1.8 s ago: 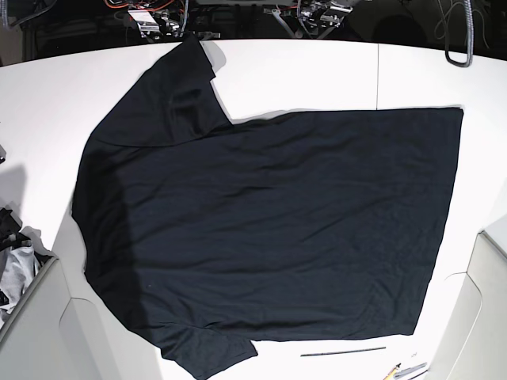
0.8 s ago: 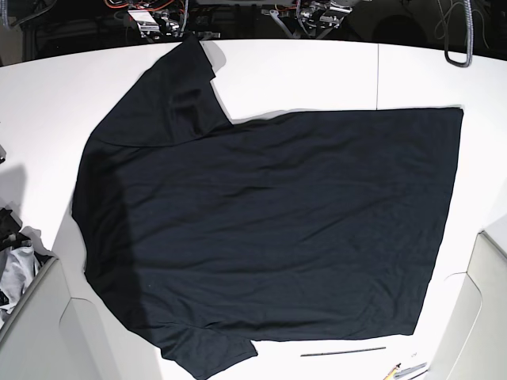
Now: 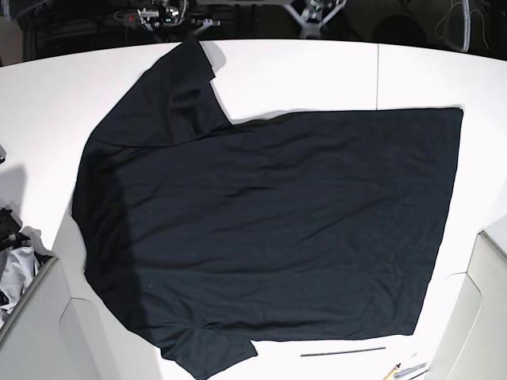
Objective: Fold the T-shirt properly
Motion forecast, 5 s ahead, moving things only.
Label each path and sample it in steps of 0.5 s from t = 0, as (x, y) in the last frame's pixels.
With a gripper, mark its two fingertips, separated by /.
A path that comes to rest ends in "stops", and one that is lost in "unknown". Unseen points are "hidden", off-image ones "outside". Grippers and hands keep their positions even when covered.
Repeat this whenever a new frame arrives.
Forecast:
robot's left gripper: (293, 15)/(292, 15) outside outside (417, 8)/(416, 8) (447, 54)/(446, 54) (458, 72)/(458, 71) (457, 95)/(457, 95) (458, 97)/(457, 97) (460, 105)/(459, 105) (460, 105)/(459, 105) (463, 119)/(463, 118)
robot's right gripper: (195, 39)/(195, 39) (179, 12)/(179, 12) outside outside (135, 98)/(135, 98) outside (15, 151)/(15, 151) (22, 173)/(13, 157) (72, 171)/(64, 155) (107, 180)/(97, 165) (105, 170)/(104, 169)

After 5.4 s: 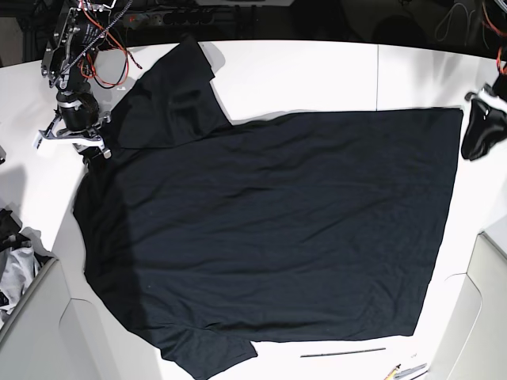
black T-shirt: (259, 218) (259, 218) (259, 218) (259, 218) (259, 218) (259, 209) (259, 195) (260, 180) (260, 164) (260, 159) (255, 169)
robot's left gripper: (471, 160)/(464, 158) (499, 167)/(486, 169) (485, 135)/(478, 143) (444, 132)/(437, 139) (436, 123)/(428, 128) (444, 123)/(443, 124) (446, 119)/(445, 120) (472, 94)/(471, 95) (483, 70)/(482, 70) (491, 95)/(491, 96) (472, 127)/(471, 128)
robot's right gripper: (105, 170)/(104, 169) (105, 170)/(105, 170) (105, 171)/(105, 170) (105, 170)/(105, 170) (105, 171)/(105, 170) (111, 168)/(110, 167) (88, 146)/(87, 145) (80, 101)/(79, 101) (64, 75)/(63, 75) (65, 105)/(64, 104) (75, 143)/(74, 143)

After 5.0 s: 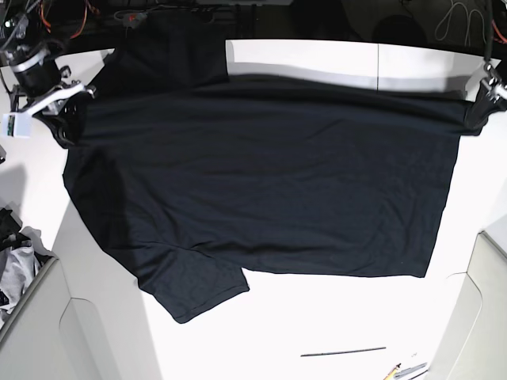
black T-shirt: (255, 169) (253, 175) (253, 177) (251, 178) (251, 178) (251, 179) (251, 179) (251, 179) (252, 179) (252, 179) (254, 183)
robot's left gripper: (472, 127)/(471, 128) (473, 136)/(472, 136) (476, 135)/(475, 135) (462, 136)/(461, 136) (468, 137)/(458, 139) (499, 139)/(489, 143) (505, 136)/(497, 140) stops
robot's right gripper: (75, 143)/(74, 143) (80, 152)/(79, 152) (83, 153)/(82, 152) (81, 153)/(80, 153) (87, 155)/(72, 149) (70, 172)/(52, 168) (112, 101)/(98, 97) (119, 84)/(108, 77) (152, 82)/(142, 77) (155, 78)/(155, 78) (156, 115)/(155, 115)

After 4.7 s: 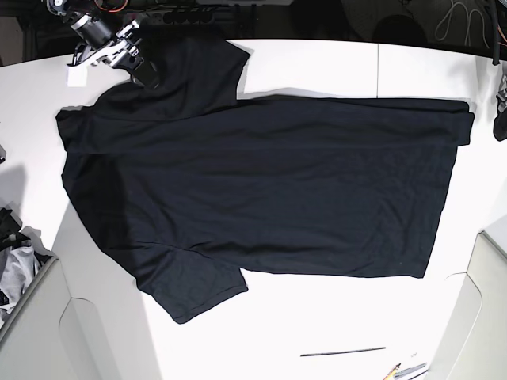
black T-shirt: (253, 179) (255, 186) (256, 190) stops
robot's right gripper: (154, 88)/(154, 88) (169, 140)/(169, 140) (169, 199)/(168, 199) (171, 204)/(152, 205) (190, 169)/(174, 171) (151, 163)/(132, 159) (152, 166)/(139, 161) (160, 168)/(149, 164) (161, 173)/(160, 173) (201, 198)/(201, 198) (208, 248)/(194, 251)

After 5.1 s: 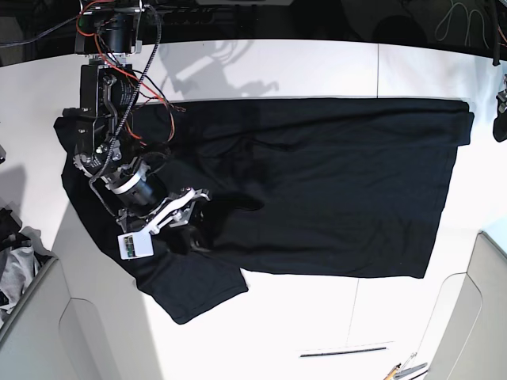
black T-shirt: (257, 192) (257, 192) (257, 192) (257, 192) (257, 186) (257, 180) (258, 173) (262, 159) (259, 152) stops
robot's left gripper: (505, 138)/(497, 142) outside/(503, 149) (472, 167)/(471, 167) (438, 156)/(437, 156) (437, 150)/(436, 149) (434, 137)/(433, 137) (436, 119)/(435, 119) (443, 105)/(443, 105) (443, 104)/(442, 103) (441, 115)/(440, 115) (448, 125)/(447, 125)
robot's right gripper: (210, 249)/(189, 252) (144, 277)/(143, 277) (125, 216)/(125, 216) (108, 182)/(108, 182) (100, 151)/(100, 151) (106, 133)/(106, 133) (104, 98)/(104, 98) (107, 86)/(107, 86) (97, 75)/(97, 75) (94, 106)/(94, 106) (92, 142)/(91, 142)

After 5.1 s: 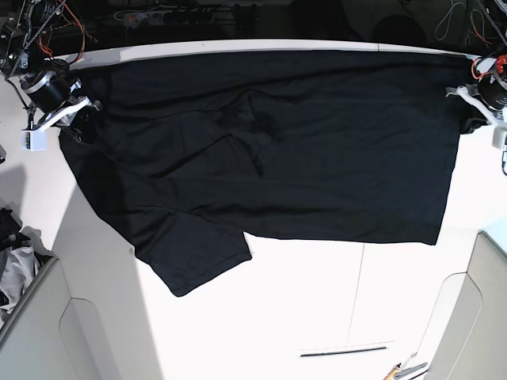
robot's left gripper: (454, 130)/(454, 130) (487, 141)/(486, 141) (486, 143)/(485, 143) (489, 144)/(482, 144) (492, 154)/(484, 154) (500, 170)/(485, 169) (468, 218)/(454, 221) (449, 231)/(439, 239) (439, 233)/(427, 239) (437, 234)/(431, 237) (433, 236)/(432, 237)
robot's right gripper: (92, 142)/(91, 142) (88, 168)/(87, 168) (68, 214)/(59, 214) (69, 225)/(52, 221) (125, 218)/(109, 217) (123, 216)/(122, 216) (132, 217)/(130, 217) (132, 217)/(131, 217) (132, 217)/(131, 217) (132, 217)/(131, 217) (137, 216)/(136, 216)

